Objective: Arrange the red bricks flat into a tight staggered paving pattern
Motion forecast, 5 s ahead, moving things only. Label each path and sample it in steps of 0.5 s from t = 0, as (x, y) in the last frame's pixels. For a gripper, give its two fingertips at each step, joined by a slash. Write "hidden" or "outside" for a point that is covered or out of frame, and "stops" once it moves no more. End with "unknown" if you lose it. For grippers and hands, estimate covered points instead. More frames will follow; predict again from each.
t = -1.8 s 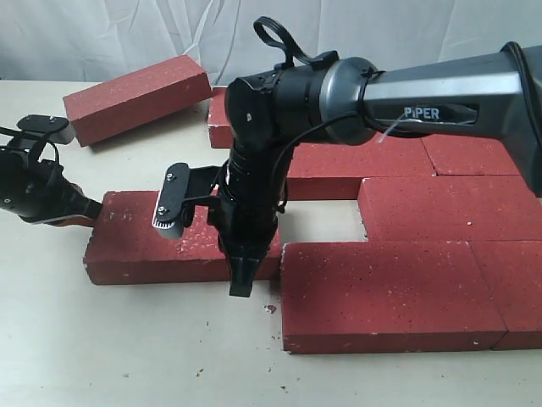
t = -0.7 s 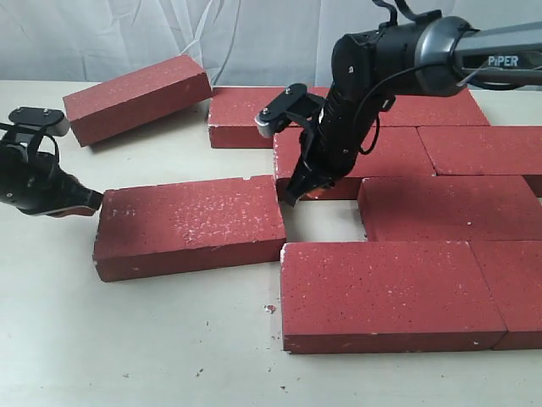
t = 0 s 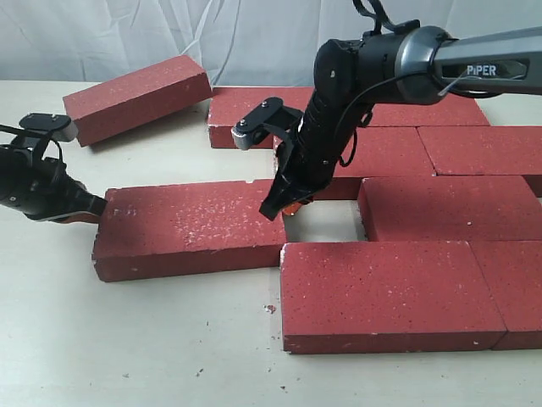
robot's left gripper: (105, 217)/(106, 217) (112, 214)/(113, 214) (95, 207)/(95, 207) (106, 212)/(106, 212) (102, 212)/(102, 212) (106, 211)/(107, 211) (107, 211)/(107, 211) (98, 203)/(98, 204) (107, 207)/(108, 207) (113, 201)/(113, 201) (114, 205)/(114, 206)
robot's right gripper: (282, 210)/(282, 210) (286, 194)/(286, 194) (295, 201)/(295, 201) (287, 201)/(287, 201) (287, 214)/(287, 214) (287, 221)/(287, 221) (283, 226)/(283, 226) (286, 229)/(286, 229) (281, 209)/(281, 209) (279, 216)/(279, 216) (287, 221)/(287, 221)

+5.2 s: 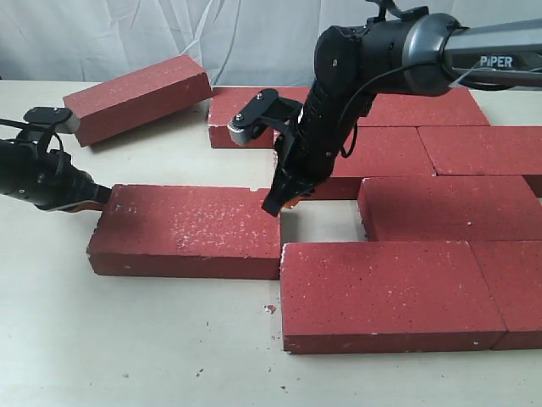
red brick with white speckles: (185, 231) (185, 231) (187, 223) (190, 221) (202, 223) (220, 223) (242, 222) (266, 221) (284, 220) stops
robot's left gripper: (113, 204)/(113, 204) (97, 211)/(97, 212) (114, 210)/(114, 210) (114, 210)/(114, 210) (123, 210)/(123, 210) (136, 212)/(137, 212) (161, 215)/(162, 215) (184, 215)/(184, 216) (202, 216)/(202, 216) (191, 214)/(191, 214) (155, 127)/(156, 129)
robot's right gripper: (282, 204)/(282, 204) (246, 277)/(246, 277) (252, 264)/(252, 264) (259, 259)/(259, 259) (253, 234)/(253, 234) (292, 178)/(292, 178) (303, 167)/(303, 167) (302, 165)/(302, 165) stops

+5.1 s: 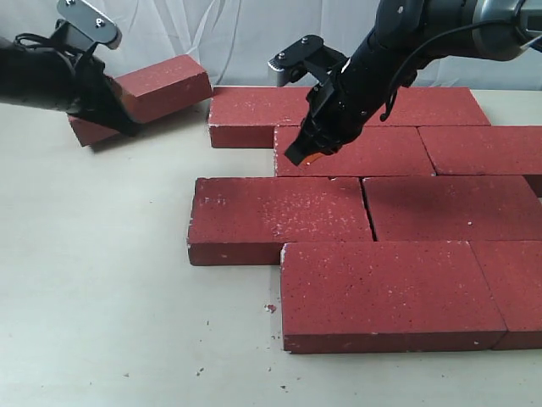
red brick: (138, 100) (138, 100) (138, 100) (138, 100) (137, 100) (136, 100) (110, 82) (80, 64) (91, 117) (96, 138) (102, 159)
robot's left gripper: (127, 93)/(141, 104) (124, 75)/(167, 123) (144, 78)/(181, 124) (148, 79)/(182, 124) (129, 82)/(164, 124) (132, 85)/(159, 124) (103, 68)/(126, 98) (74, 48)/(97, 88) (95, 107)/(110, 152) (92, 115)/(110, 169) (105, 141)/(130, 204)

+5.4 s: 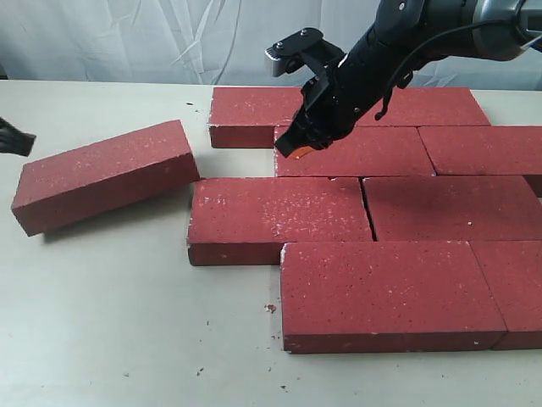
red brick: (106, 176) (106, 176) (106, 176) (106, 177) (106, 177) (104, 181) (104, 181) (104, 181) (105, 176) (117, 170) (126, 167)
robot's left gripper: outside (164, 135)/(164, 136) (103, 247)/(103, 247) (121, 234)/(122, 234) (101, 215)/(101, 215) (76, 199)/(76, 199) outside outside (28, 189)/(28, 189) (49, 175)/(49, 175) (57, 169)/(57, 169)
robot's right gripper: (289, 153)/(289, 153) (285, 151)/(285, 151) (285, 151)/(285, 151) (283, 151)/(283, 151) (283, 149)/(283, 149) (283, 149)/(283, 149) (260, 154)/(260, 154) (224, 122)/(224, 122) (198, 165)/(198, 165) (199, 155)/(199, 155) (209, 166)/(209, 166)

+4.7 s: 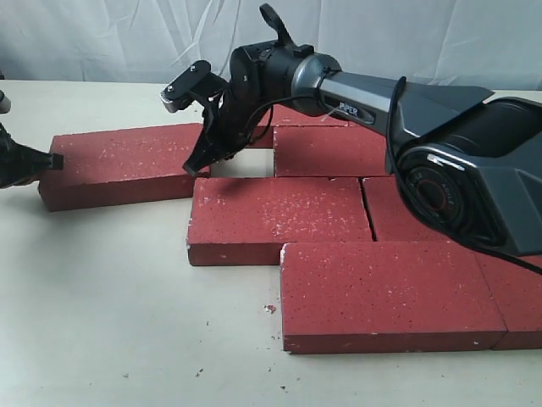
red brick: (124, 166) (131, 166) (146, 162) (149, 166) (159, 166) (172, 165) (189, 165) (194, 163) stops
robot's left gripper: (56, 171)/(56, 171) (62, 167)/(62, 167) (74, 164)/(74, 164) (63, 165)/(63, 165) (80, 165)/(81, 165) (100, 163)/(101, 163) (120, 161)/(120, 161) (124, 158)/(124, 158) (128, 159)/(128, 160) (112, 153)/(115, 153) (119, 114)/(122, 114)
robot's right gripper: (206, 159)/(206, 159) (216, 165)/(216, 165) (236, 157)/(236, 157) (278, 123)/(278, 123) (349, 106)/(349, 106) (367, 117)/(367, 117) (366, 110)/(366, 110) (365, 109)/(365, 109) (365, 109)/(365, 109) (365, 109)/(365, 109) (359, 99)/(359, 99)

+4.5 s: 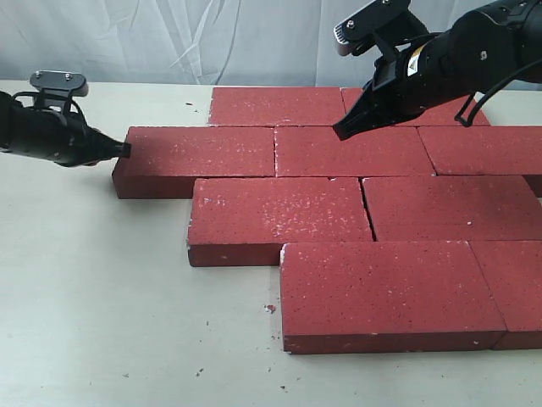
robot's left gripper: (112, 153)/(115, 153) (119, 114)/(122, 114) (40, 77)/(41, 77) outside outside outside outside outside outside outside outside
robot's right gripper: (365, 109)/(365, 109) (359, 99)/(359, 99) (415, 119)/(415, 119) (533, 103)/(533, 103) outside outside outside stops

